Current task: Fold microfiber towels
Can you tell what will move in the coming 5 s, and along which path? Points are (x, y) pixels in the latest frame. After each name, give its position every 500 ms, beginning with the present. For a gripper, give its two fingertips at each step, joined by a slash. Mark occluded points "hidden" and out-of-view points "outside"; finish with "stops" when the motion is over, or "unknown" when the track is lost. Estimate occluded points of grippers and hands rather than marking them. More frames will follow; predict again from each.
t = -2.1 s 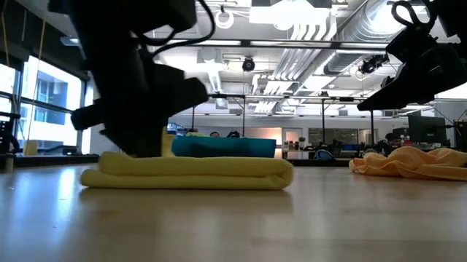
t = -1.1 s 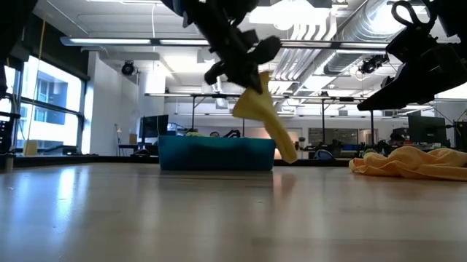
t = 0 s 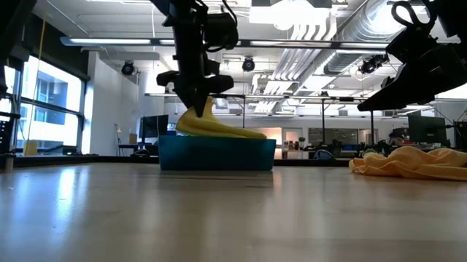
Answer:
orange microfiber towel: (413, 164) (413, 164) (413, 164) (413, 164) (413, 164) (413, 164) (412, 164) (405, 164) (392, 166) (379, 167) (370, 169)
robot's left gripper: (193, 110)/(198, 111) (195, 94)/(207, 94) (246, 40)/(255, 32) outside outside outside outside outside outside outside outside
robot's right gripper: (361, 105)/(357, 108) (361, 105)/(357, 108) (362, 105)/(357, 108) (353, 83)/(350, 91) (344, 60)/(342, 71) (344, 121)/(346, 125) (400, 153)/(405, 154) (359, 171)/(362, 172) (314, 120)/(310, 131) (440, 182)/(423, 185) (419, 186)/(410, 184)

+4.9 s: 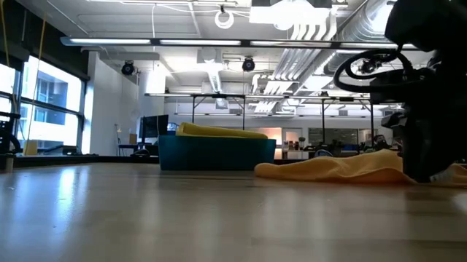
orange microfiber towel: (369, 169) (371, 169) (377, 167) (379, 147) (363, 123) (339, 114) (315, 104) (300, 94) (297, 85) (294, 75) (271, 25)
robot's left gripper: outside (271, 45)/(267, 37) (286, 130)/(282, 135) (341, 125)/(342, 132) (293, 156)/(293, 162) (274, 156)/(273, 157) (255, 59)/(255, 59) (242, 1)/(242, 1) outside outside outside
robot's right gripper: (419, 186)/(407, 183) (420, 186)/(420, 186) (437, 168)/(437, 168) (419, 113)/(419, 113) (416, 30)/(416, 30) (407, 94)/(407, 94) (377, 55)/(377, 55) (330, 21)/(330, 21) outside outside outside

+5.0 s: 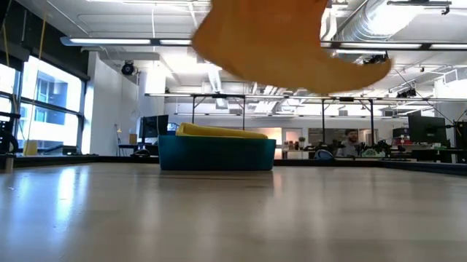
orange microfiber towel: (271, 25) (263, 62) (259, 62) (271, 84) (279, 108) (271, 140) (263, 172) (262, 177) (261, 182) stops
robot's left gripper: outside outside outside outside outside (165, 83)/(165, 83) (178, 139)/(178, 139) (166, 159)/(166, 159) (170, 158)/(170, 158) (169, 158)/(169, 158) (182, 135)/(180, 139)
robot's right gripper: outside outside outside (359, 28)/(359, 28) (456, 33)/(456, 33) (366, 92)/(366, 92) (343, 135)/(342, 135) (331, 136)/(330, 136) (327, 124)/(315, 123) (318, 179)/(309, 174) (333, 171)/(327, 166)

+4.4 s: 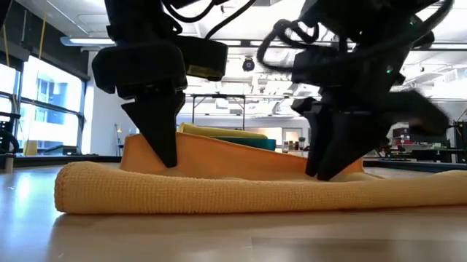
orange microfiber towel: (261, 182) (262, 183) (262, 185) (263, 186) (263, 187) (252, 193) (263, 195) (281, 193) stops
robot's left gripper: (169, 158)/(169, 158) (177, 143)/(175, 147) (189, 125)/(187, 127) (184, 151)/(180, 150) (171, 174)/(166, 176) (170, 185)/(171, 184) (202, 170)/(205, 163) (185, 144)/(178, 140) (186, 147)/(178, 147) (160, 143)/(140, 144) (178, 135)/(159, 134)
robot's right gripper: (321, 181)/(311, 176) (327, 170)/(321, 164) (372, 177)/(364, 172) (419, 181)/(408, 178) (449, 203)/(435, 199) (389, 188)/(380, 180) (371, 163)/(366, 155) (421, 159)/(415, 157) (412, 154)/(397, 152) (439, 170)/(377, 160) (435, 228)/(368, 199)

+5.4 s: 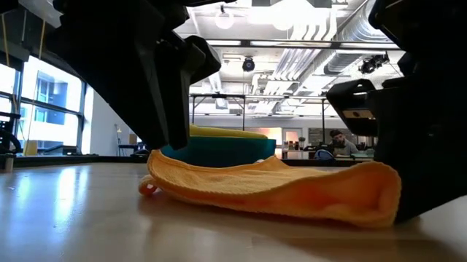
orange microfiber towel: (277, 189) (296, 166) (303, 156) (307, 151) (307, 151) (313, 152) (324, 154) (327, 159) (330, 164) stops
robot's left gripper: (176, 135)/(158, 134) (196, 132)/(181, 134) (242, 112)/(239, 119) (246, 109)/(243, 115) (244, 109)/(242, 116) (242, 110)/(239, 117) (243, 111)/(240, 117) (243, 111)/(241, 117) (277, 103)/(281, 106) (298, 100)/(305, 99) (308, 93)/(316, 90)
robot's right gripper: (382, 220)/(366, 213) (356, 144)/(356, 144) (321, 108)/(321, 108) (303, 120)/(303, 120) (296, 117)/(296, 117) (319, 126)/(319, 126) (344, 130)/(344, 130) (352, 135)/(358, 130) (373, 122)/(377, 115) (387, 115)/(393, 115) (360, 77)/(359, 85)

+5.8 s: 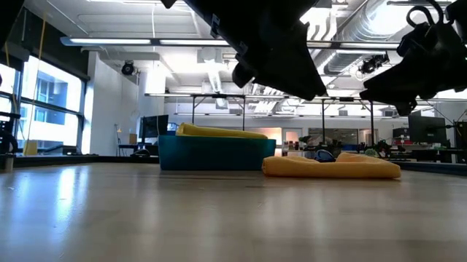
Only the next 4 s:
orange microfiber towel: (331, 167) (331, 167) (331, 167) (330, 167) (302, 167) (245, 168) (220, 170) (226, 170) (235, 170)
robot's left gripper: (312, 90)/(321, 86) (346, 57)/(356, 48) (356, 89)/(370, 84) (329, 134)/(343, 138) (279, 175)/(291, 178) (191, 168)/(186, 172) (177, 124)/(196, 126) (149, 160)/(177, 164) (167, 172)/(187, 176)

